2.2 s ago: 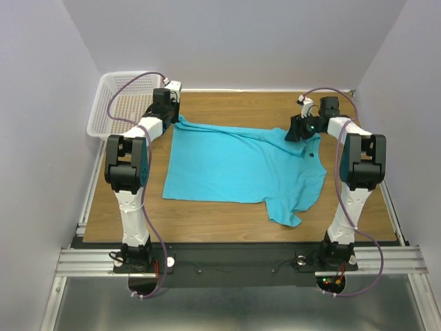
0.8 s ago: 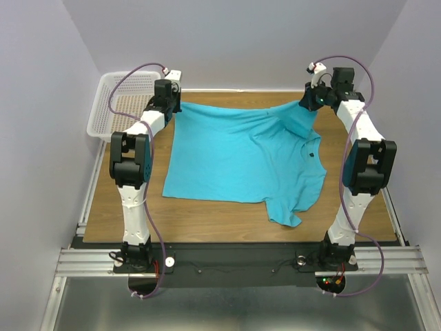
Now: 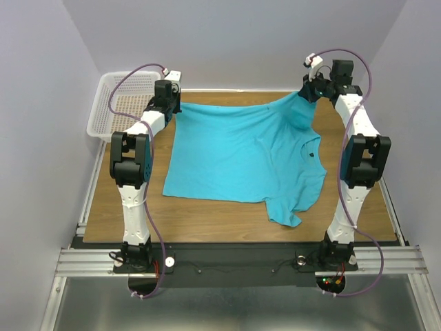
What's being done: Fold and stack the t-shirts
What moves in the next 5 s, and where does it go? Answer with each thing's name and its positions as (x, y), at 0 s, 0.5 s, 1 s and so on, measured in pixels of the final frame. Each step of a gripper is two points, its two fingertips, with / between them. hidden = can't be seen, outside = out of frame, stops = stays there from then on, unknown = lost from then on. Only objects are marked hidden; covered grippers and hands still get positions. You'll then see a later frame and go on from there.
turquoise t-shirt: (247, 155) (247, 156) (246, 156) (245, 157) (245, 159) (245, 159) (245, 161) (245, 163) (245, 164) stops
left gripper: (178, 113)/(181, 112) (176, 115)/(179, 113) (175, 116)/(178, 115) (174, 118)/(177, 116) (173, 119)/(176, 118) (173, 120)/(176, 119) (174, 120)/(177, 119) (174, 122)/(177, 120) (174, 124)/(177, 123) (172, 125)/(176, 123) (164, 120)/(171, 118)
right gripper: (298, 94)/(302, 97) (295, 95)/(299, 98) (293, 97)/(296, 99) (291, 101)/(295, 103) (291, 105)/(294, 108) (291, 109)/(294, 111) (289, 115)/(292, 117) (288, 120)/(292, 122) (288, 126)/(291, 128) (288, 135)/(291, 137) (287, 145)/(295, 148)

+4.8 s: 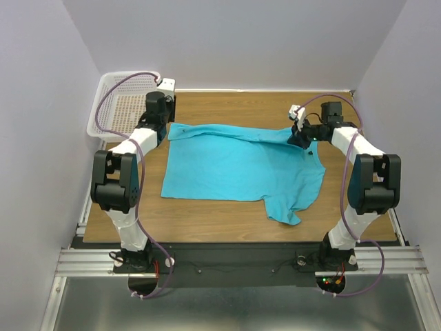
left gripper: (167, 123)/(174, 121) (158, 116)/(167, 113) (163, 132)/(168, 121) (167, 143)/(172, 133) (169, 148)/(174, 137) (170, 148)/(176, 138) (175, 144)/(181, 136) (186, 124)/(193, 120) (185, 123)/(190, 121) (186, 123)/(189, 121) (180, 120)/(183, 118)
right gripper: (287, 141)/(291, 143) (287, 150)/(300, 156) (298, 138)/(307, 141) (300, 132)/(309, 135) (302, 130)/(308, 132) (307, 130)/(310, 132) (318, 133)/(322, 135) stops

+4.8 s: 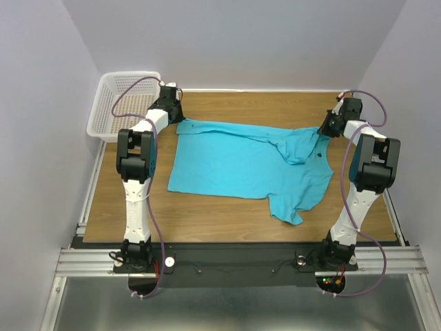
left gripper: (181, 121)/(184, 119) (177, 120)/(182, 117) (175, 117)/(181, 113) (178, 109)/(183, 104) (178, 122)/(184, 117) (180, 127)/(186, 122) stops
right gripper: (318, 132)/(321, 134) (318, 127)/(324, 130) (315, 124)/(323, 128) (304, 129)/(314, 134) (305, 136)/(314, 139) (305, 138)/(313, 140) (306, 138)/(313, 140) (309, 137)/(314, 139) (313, 136)/(318, 138) (311, 132)/(320, 136) (286, 140)/(296, 142)

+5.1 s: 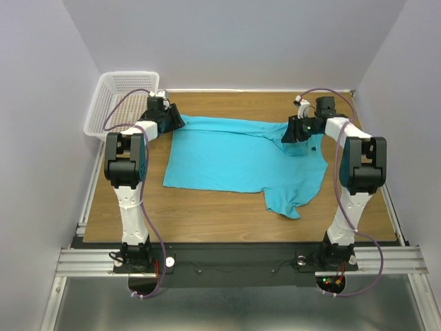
right gripper: (281, 141)/(291, 143) (280, 141)/(289, 142) (278, 143)/(285, 143) (271, 152)/(278, 152) (271, 155)/(279, 155) (293, 142)/(302, 142) (305, 130)/(314, 132) (305, 126)/(313, 127) (307, 123)/(313, 124) (311, 120)/(316, 122) (313, 118)/(321, 120)

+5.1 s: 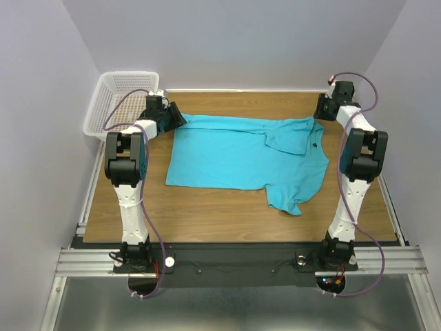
left gripper: (182, 126)/(187, 123) (181, 121)/(186, 116) (180, 115)/(186, 110) (178, 120)/(184, 113) (174, 131)/(180, 122) (172, 139)/(178, 129) (173, 142)/(179, 131) (173, 143)/(179, 132) (173, 143)/(180, 133) (178, 138)/(184, 129) (183, 131)/(189, 124)
right gripper: (314, 117)/(322, 119) (309, 122)/(317, 124) (304, 128)/(313, 129) (302, 137)/(311, 138) (301, 149)/(311, 150) (301, 156)/(309, 157) (301, 155)/(306, 155) (303, 148)/(307, 148) (303, 153)/(308, 154) (305, 145)/(311, 146) (307, 132)/(315, 134)

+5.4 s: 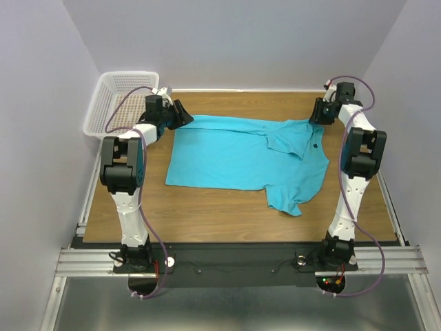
left gripper: (187, 125)/(194, 119) (188, 124)/(195, 119) (188, 123)/(194, 118) (187, 121)/(193, 116) (187, 120)/(193, 115) (187, 120)/(193, 115) (187, 120)/(193, 115) (187, 120)/(193, 115) (187, 120)/(193, 115) (188, 114)/(196, 109) (191, 105)/(200, 99)
right gripper: (309, 122)/(318, 124) (308, 122)/(317, 124) (309, 122)/(316, 124) (311, 122)/(317, 124) (312, 123)/(319, 125) (317, 117)/(326, 120) (315, 114)/(324, 117) (314, 119)/(321, 122) (315, 121)/(321, 123) (317, 116)/(325, 120) (319, 110)/(329, 116)

